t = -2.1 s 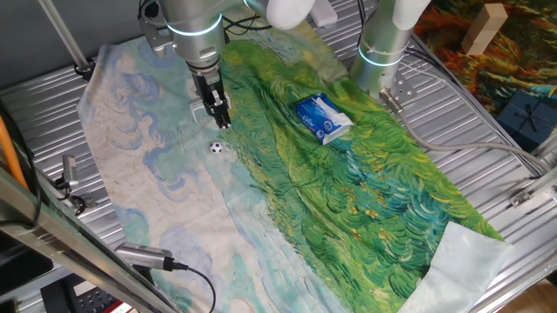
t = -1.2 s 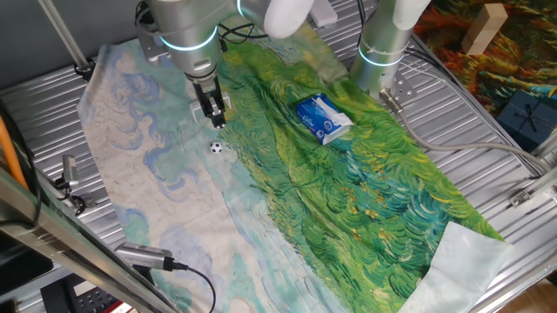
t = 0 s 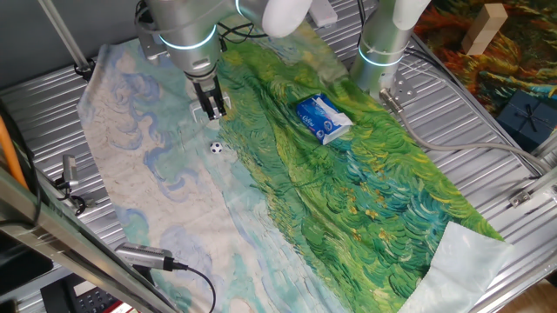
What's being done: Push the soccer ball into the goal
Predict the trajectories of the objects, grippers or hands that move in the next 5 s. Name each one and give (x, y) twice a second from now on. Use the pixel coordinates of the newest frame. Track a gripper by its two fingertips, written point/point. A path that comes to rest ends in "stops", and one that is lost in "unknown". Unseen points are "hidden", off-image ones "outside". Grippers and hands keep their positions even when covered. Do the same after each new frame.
gripper: (215, 118)/(215, 118) (215, 118)/(215, 118) (216, 118)/(216, 118) (215, 118)/(215, 118) (215, 118)/(215, 118) (214, 117)/(214, 117) (216, 127)/(216, 127) (215, 128)/(215, 128) (217, 126)/(217, 126) (217, 126)/(217, 126) (215, 133)/(215, 133)

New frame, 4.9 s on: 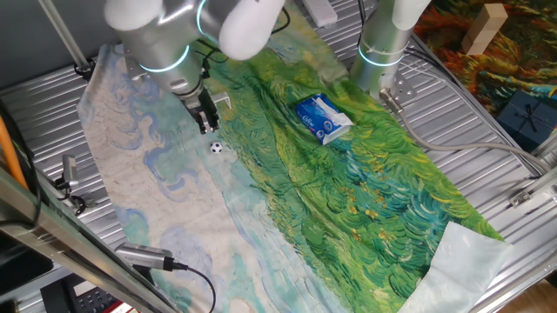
small black and white soccer ball: (216, 148) (216, 148) (216, 148) (216, 148) (216, 148) (216, 148) (216, 148) hidden (218, 119) stops
gripper: (216, 131)/(216, 131) (220, 143)/(220, 143) (222, 153)/(222, 153) (222, 153)/(222, 153) (221, 152)/(221, 152) (219, 157)/(219, 157) (217, 162)/(217, 162) (221, 151)/(221, 151) (218, 147)/(218, 147) (217, 152)/(217, 152) (224, 147)/(224, 147)

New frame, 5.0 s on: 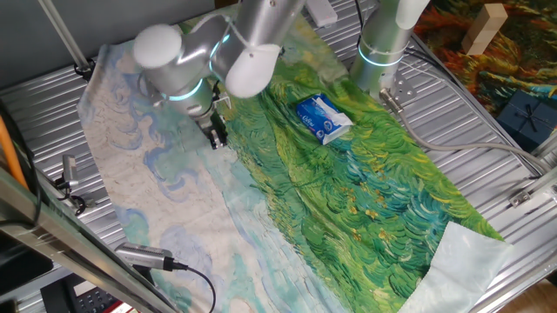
gripper: (225, 145)/(225, 145) (234, 137)/(234, 137) (235, 128)/(235, 128) (226, 110)/(226, 110) (220, 120)/(220, 120) (219, 125)/(219, 125) (217, 132)/(217, 132) (216, 135)/(216, 135) (216, 137)/(216, 137) stops

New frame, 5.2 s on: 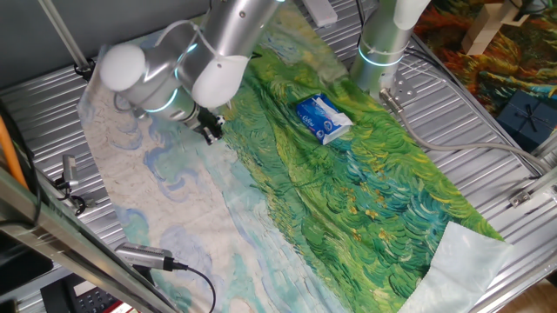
small black and white soccer ball: (218, 121) hidden hidden hidden (217, 121) (217, 121) (217, 121) (216, 120) (214, 115) (213, 105) (215, 102)
gripper: (222, 136)/(222, 136) (226, 133)/(226, 133) (229, 131)/(229, 131) (223, 115)/(223, 115) (217, 116)/(217, 116) (219, 122)/(219, 122) (220, 128)/(220, 128) (220, 133)/(220, 133) (218, 126)/(218, 126) (210, 109)/(210, 109) (205, 119)/(205, 119)

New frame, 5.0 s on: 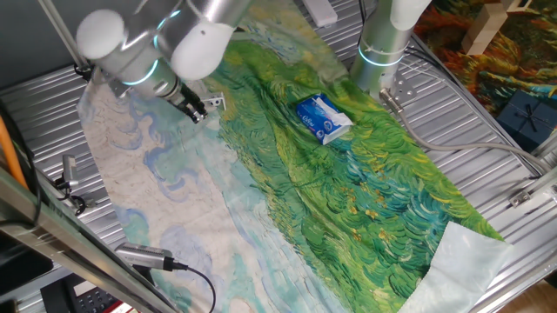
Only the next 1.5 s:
gripper: (205, 119)/(205, 119) (208, 127)/(208, 127) (210, 132)/(210, 132) (211, 134)/(209, 130)

